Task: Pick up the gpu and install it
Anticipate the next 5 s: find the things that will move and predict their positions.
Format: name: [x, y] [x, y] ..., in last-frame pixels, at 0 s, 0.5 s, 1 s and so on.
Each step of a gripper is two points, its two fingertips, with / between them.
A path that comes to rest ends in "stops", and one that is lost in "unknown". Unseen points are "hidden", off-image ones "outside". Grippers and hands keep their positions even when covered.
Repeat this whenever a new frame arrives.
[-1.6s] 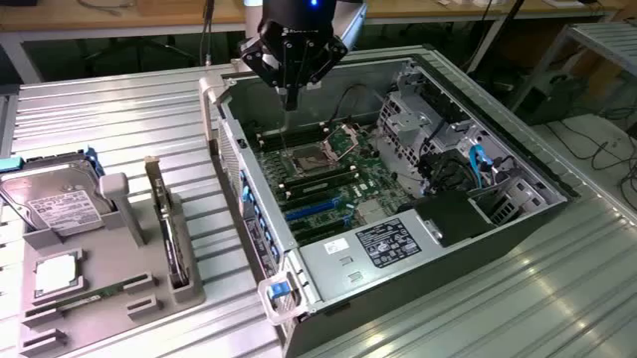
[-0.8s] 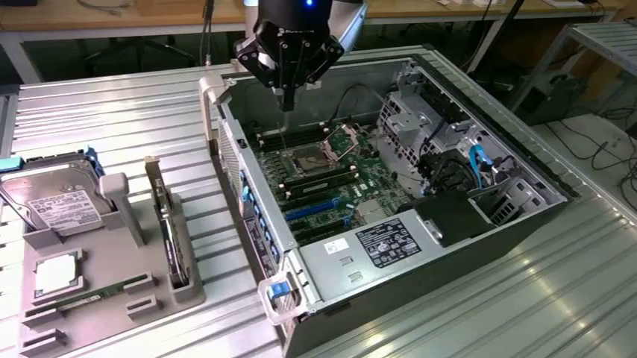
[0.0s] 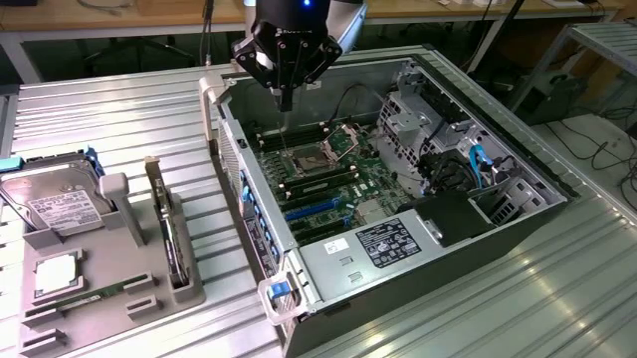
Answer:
gripper: [285, 108]/[284, 108] [283, 108]/[283, 108] [282, 108]/[281, 108] [280, 109]/[280, 109] [279, 109]/[278, 109] [277, 109]/[277, 109] [276, 110]/[276, 110] stops

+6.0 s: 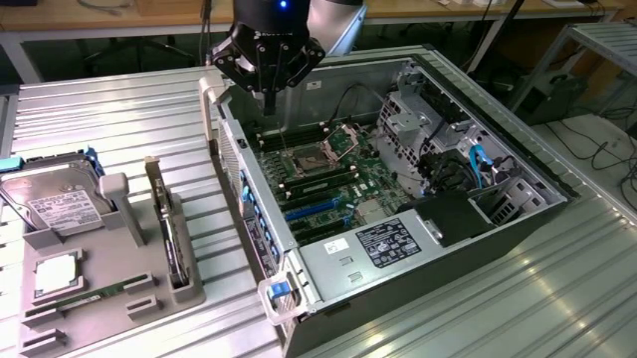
gripper: [268, 112]/[268, 112] [267, 112]/[267, 112] [266, 112]/[265, 112] [264, 113]/[264, 113] [262, 113]/[262, 113] [260, 114]/[260, 114] [258, 115]/[258, 115] [256, 116]/[256, 116] [254, 117]/[254, 117] stops

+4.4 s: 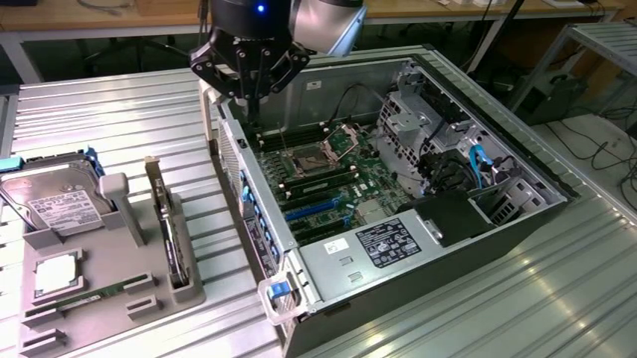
gripper: [253, 118]/[252, 118] [251, 119]/[251, 119] [250, 120]/[249, 120] [248, 122]/[247, 122] [246, 122]/[246, 122] [244, 123]/[244, 123] [243, 124]/[242, 124] [241, 125]/[240, 125] [238, 126]/[238, 126] stops

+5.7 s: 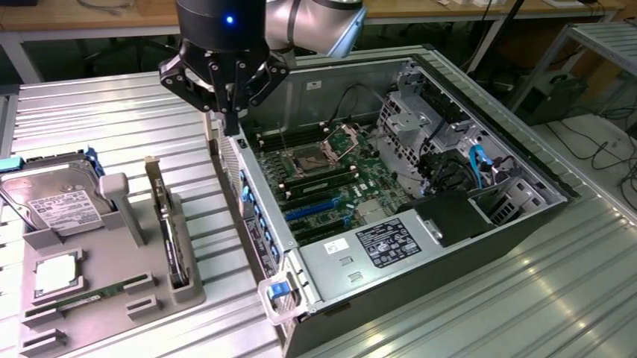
gripper: [233, 131]/[232, 132] [231, 133]/[231, 133] [230, 135]/[229, 135] [228, 137]/[228, 137] [227, 138]/[227, 138] [225, 140]/[225, 140] [224, 142]/[223, 142] [222, 143]/[222, 144] [220, 145]/[220, 145] [219, 147]/[218, 147] [212, 150]/[211, 150]

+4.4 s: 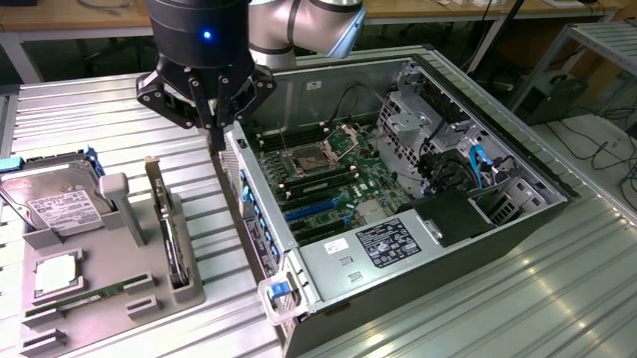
gripper: [219, 147]/[218, 147] [214, 149]/[214, 149] [197, 153]/[196, 153] [183, 156]/[182, 156] [167, 159]/[167, 159] [156, 161]/[155, 162] [146, 163]/[145, 163] [136, 165]/[135, 166] stops

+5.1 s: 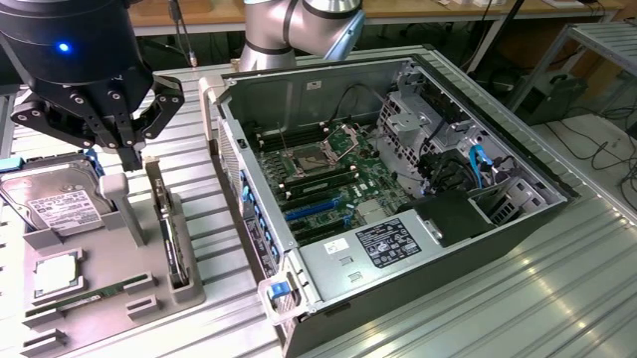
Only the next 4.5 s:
gripper: [136, 166]/[134, 166] [146, 164]/[124, 168] [160, 159]/[107, 169] [164, 162]/[106, 173] [165, 168]/[109, 180] [166, 172]/[111, 184] [167, 175]/[112, 187] [168, 177]/[113, 189] [168, 178]/[114, 190] [169, 181]/[115, 194]

